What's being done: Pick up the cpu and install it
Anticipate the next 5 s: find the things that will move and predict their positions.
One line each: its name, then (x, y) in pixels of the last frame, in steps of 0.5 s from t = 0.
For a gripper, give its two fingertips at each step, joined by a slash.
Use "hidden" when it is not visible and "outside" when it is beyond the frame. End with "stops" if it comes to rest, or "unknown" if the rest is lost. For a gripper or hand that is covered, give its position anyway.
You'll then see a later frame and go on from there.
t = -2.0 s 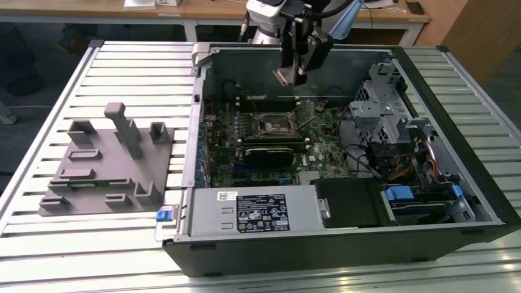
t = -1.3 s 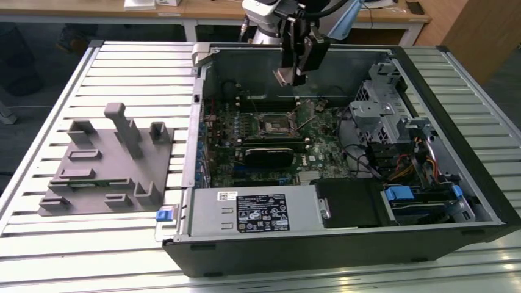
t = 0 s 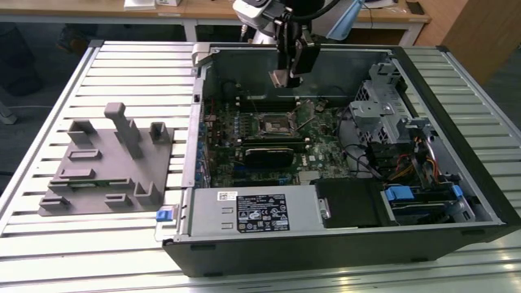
cpu with grey holder: (280, 78) (279, 79) (279, 80) (279, 81) (279, 81) (279, 83) (279, 85) (279, 87) stops
gripper: (291, 91)/(284, 76) (290, 93)/(283, 77) (290, 93)/(283, 78) (290, 94)/(283, 78) (290, 94)/(283, 79) (289, 96)/(282, 81) (289, 98)/(283, 83) (288, 100)/(283, 85) stops

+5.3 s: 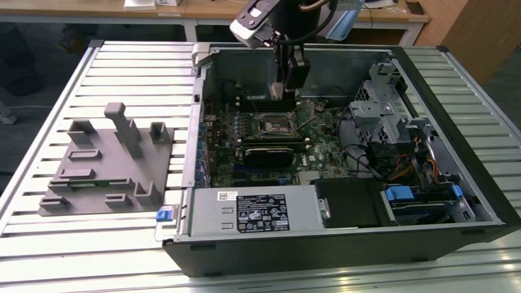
cpu with grey holder: (278, 91) (278, 92) (277, 94) (276, 96) (276, 98) (276, 99) (276, 99) (276, 101) stops
gripper: (287, 103)/(282, 88) (286, 104)/(282, 89) (285, 106)/(281, 90) (285, 108)/(281, 93) (285, 110)/(281, 95) (285, 111)/(281, 96) (284, 111)/(281, 96) (284, 112)/(280, 97) (284, 115)/(280, 100) stops

